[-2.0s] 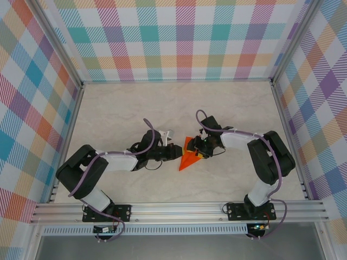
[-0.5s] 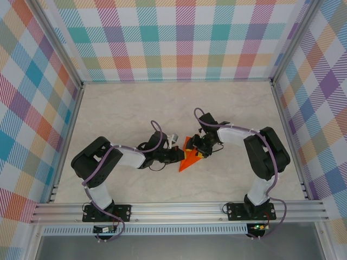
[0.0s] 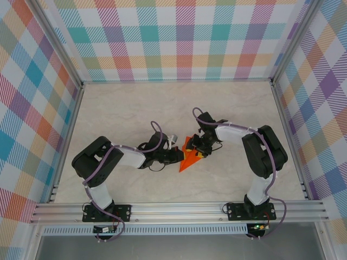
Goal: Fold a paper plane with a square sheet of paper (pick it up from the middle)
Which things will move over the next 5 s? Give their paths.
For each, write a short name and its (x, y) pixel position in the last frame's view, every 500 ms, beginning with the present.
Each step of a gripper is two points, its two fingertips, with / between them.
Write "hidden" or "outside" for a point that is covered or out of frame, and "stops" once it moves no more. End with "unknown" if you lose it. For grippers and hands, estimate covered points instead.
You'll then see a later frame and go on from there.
robot's right gripper: (189, 151)/(197, 155) (190, 151)/(197, 155) (191, 152)/(197, 156) (191, 152)/(198, 156) (191, 152)/(198, 156) (191, 153)/(198, 156) (191, 153)/(198, 157) (191, 153)/(198, 157) (192, 154)/(197, 157) (194, 147)/(200, 150) (189, 148)/(189, 148)

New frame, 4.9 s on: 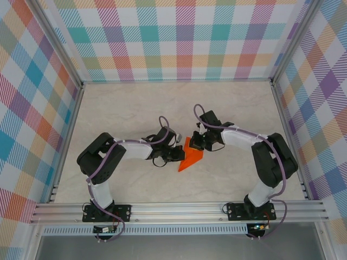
robot's left gripper: (184, 158)/(184, 158) (184, 158)/(184, 158) (185, 158)/(185, 158) (186, 151)/(186, 151) (186, 156)/(186, 156) stops
robot's right gripper: (190, 147)/(190, 147) (191, 150)/(191, 150) (191, 150)/(191, 150) (191, 150)/(191, 150) (191, 150)/(191, 150) (190, 151)/(190, 151) (187, 154)/(187, 154) (194, 147)/(194, 147) (193, 141)/(193, 141) (195, 143)/(195, 143) (205, 133)/(205, 133)

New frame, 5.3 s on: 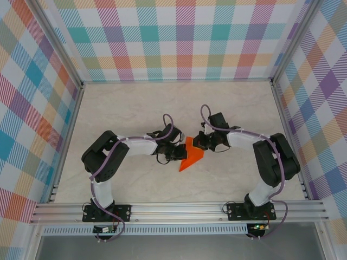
robot's left gripper: (186, 159)/(186, 159) (186, 158)/(186, 158) (190, 154)/(190, 154) (188, 162)/(188, 162) (186, 164)/(187, 163) (186, 164)/(186, 164) (184, 167)/(185, 167) (183, 169)/(184, 169) (181, 171)/(182, 171) (181, 167)/(181, 167) (183, 166)/(183, 166)
robot's right gripper: (193, 145)/(193, 145) (191, 152)/(191, 152) stops

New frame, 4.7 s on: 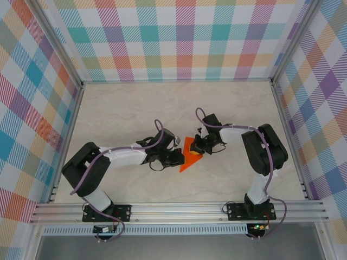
robot's left gripper: (184, 163)/(184, 163) (183, 167)/(183, 167) (182, 167)/(182, 167) (182, 167)/(182, 167) (181, 168)/(181, 168) (182, 168)/(182, 168) (181, 168)/(181, 168) (181, 168)/(181, 168) (179, 168)/(181, 168) (173, 142)/(190, 140) (156, 142)/(172, 135)
robot's right gripper: (191, 152)/(191, 152) (190, 152)/(190, 152) (187, 151)/(187, 151) (184, 160)/(184, 160) (188, 151)/(188, 151) (200, 134)/(200, 134) (186, 150)/(186, 150) (193, 143)/(193, 143) (200, 131)/(201, 132) (199, 137)/(210, 146) (189, 148)/(196, 154)

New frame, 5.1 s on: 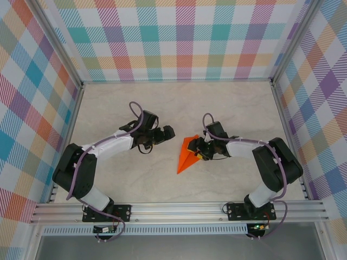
orange folded paper: (189, 153) (189, 153) (187, 147) (183, 126) (181, 122) (179, 120) (175, 120) (150, 132) (160, 138) (166, 142) (166, 143)
robot's left gripper: (156, 142)/(172, 135) (156, 141)/(170, 133) (158, 142)/(171, 132) (167, 136)/(175, 125) (172, 128)/(174, 121) (174, 125)/(175, 123) (168, 124)/(168, 124) (149, 131)/(149, 131) (160, 140)/(171, 143) (138, 135)/(155, 128) (131, 142)/(147, 132)
robot's right gripper: (188, 149)/(195, 154) (185, 150)/(189, 152) (185, 146)/(185, 146) (183, 118)/(183, 118) (179, 114)/(180, 115) (179, 116)/(179, 116) (185, 117)/(193, 125) (197, 126)/(211, 133) (202, 129)/(217, 137) (181, 143)/(191, 146) (157, 149)/(164, 150)

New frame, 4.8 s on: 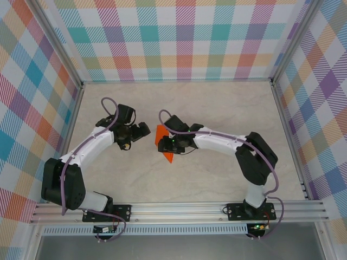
orange folded paper: (165, 142) (166, 143) (169, 148) (169, 149) (170, 149) (172, 148) (172, 148) stops
robot's left gripper: (130, 142)/(146, 133) (132, 141)/(147, 132) (133, 144)/(149, 134) (138, 149)/(152, 138) (144, 150)/(154, 141) (154, 151)/(161, 145) (160, 156)/(165, 151) (163, 155)/(166, 152) (168, 151)/(169, 150) (170, 149)/(170, 149) (171, 148)/(171, 148)
robot's right gripper: (161, 149)/(168, 150) (162, 153)/(168, 153) (170, 161)/(175, 158) (166, 152)/(172, 151) (170, 155)/(176, 155) (174, 154)/(179, 155) (175, 152)/(179, 154) (176, 151)/(180, 154) (176, 150)/(181, 153) (178, 151)/(187, 148) (173, 162)/(181, 154)

